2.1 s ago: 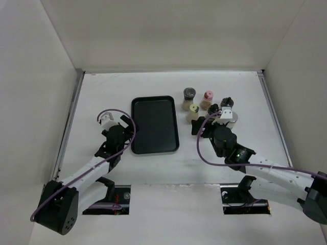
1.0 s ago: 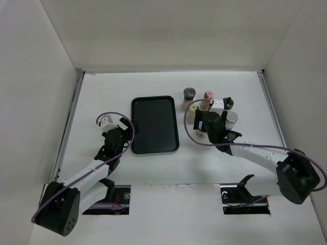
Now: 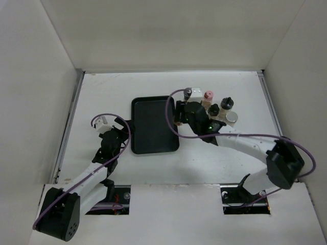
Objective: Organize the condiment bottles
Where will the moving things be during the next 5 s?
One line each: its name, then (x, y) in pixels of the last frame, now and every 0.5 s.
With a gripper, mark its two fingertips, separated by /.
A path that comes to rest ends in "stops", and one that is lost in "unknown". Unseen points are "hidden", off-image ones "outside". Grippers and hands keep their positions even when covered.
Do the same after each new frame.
short white-lidded jar: (179, 117) (145, 107) (141, 106) stops
grey-topped grinder bottle: (189, 99) (189, 99) (189, 99) (189, 99) (189, 99) (188, 99) (186, 98) (169, 97) (156, 100) stops
robot's right gripper: (175, 111)/(188, 110) (141, 102)/(152, 99) (133, 100)/(147, 97) (152, 87)/(156, 87) (179, 81)/(196, 81) (182, 91)/(198, 90) (183, 92)/(195, 92) (161, 88)/(173, 86) (150, 94)/(161, 92) (147, 93)/(162, 91) (187, 92)/(195, 92)

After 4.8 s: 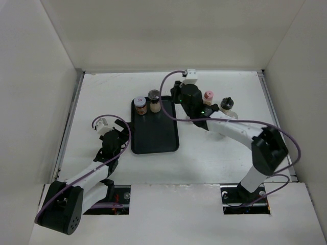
yellow-capped bottle: (193, 113) (193, 113) (193, 113) (193, 113) (174, 101) (166, 99) stops
robot's right gripper: (172, 89)/(176, 89) (189, 104)/(204, 105) (189, 111)/(202, 110) (190, 107)/(199, 107) (173, 90)/(182, 90) (163, 95)/(172, 94) (161, 95)/(173, 94) (191, 97)/(195, 97) (204, 107)/(218, 109) (207, 105)/(221, 108) (202, 104)/(215, 106)

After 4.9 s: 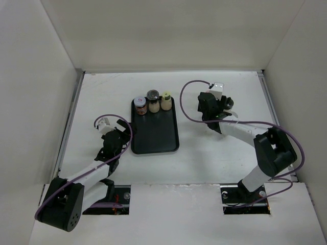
black-capped brown spice bottle: hidden (198, 114) (197, 113) hidden hidden hidden (142, 116) stops
blue-labelled silver-lidded bottle: (228, 124) (228, 124) (228, 124) (228, 124) hidden hidden hidden (226, 124) (224, 123) (190, 127) (145, 133)
robot's left gripper: (124, 133)/(134, 124) (124, 133)/(134, 124) (124, 133)/(134, 124) (123, 133)/(134, 123) (118, 132)/(127, 121) (118, 133)/(127, 122) (120, 134)/(129, 123) (120, 134)/(130, 123) (121, 134)/(130, 124) (120, 134)/(130, 124) (116, 134)/(125, 123)
robot's right gripper: (205, 103)/(218, 106) (195, 104)/(210, 106) (195, 110)/(207, 110) (182, 107)/(195, 106) (142, 110)/(154, 106) (136, 116)/(150, 110) (192, 98)/(198, 99) (225, 108)/(243, 115) (223, 114)/(235, 117) (182, 110)/(195, 109) (137, 129)/(147, 123)

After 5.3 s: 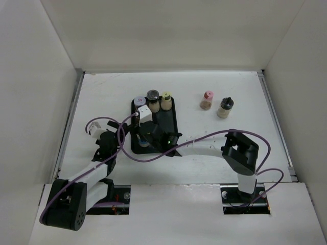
pink-capped bottle: (207, 100) (207, 100) (207, 100) (206, 100) (179, 104) (159, 113) (156, 115) stops
black-capped pale powder bottle: (225, 108) (225, 108) (225, 108) (225, 108) (225, 108) (225, 108) (225, 108) (225, 108) (225, 108) (223, 107) (203, 107)
robot's right gripper: (133, 131)/(147, 123) (169, 102)/(180, 100) (202, 93)/(217, 96) (204, 92)/(212, 93) (177, 95)/(186, 95) (154, 106)/(163, 104) (149, 110)/(164, 107) (208, 99)/(216, 101) (220, 103)/(237, 109) (220, 100)/(234, 104) (203, 98)/(216, 100)

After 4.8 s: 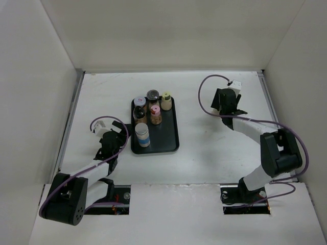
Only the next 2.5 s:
black-capped pale powder bottle: (220, 107) (174, 108) (169, 111) stops
robot's right gripper: (216, 100)/(229, 104) (170, 102)/(183, 101) (163, 108)/(175, 106) (166, 101)/(183, 99) (196, 114)/(213, 116) (201, 118)/(218, 121)

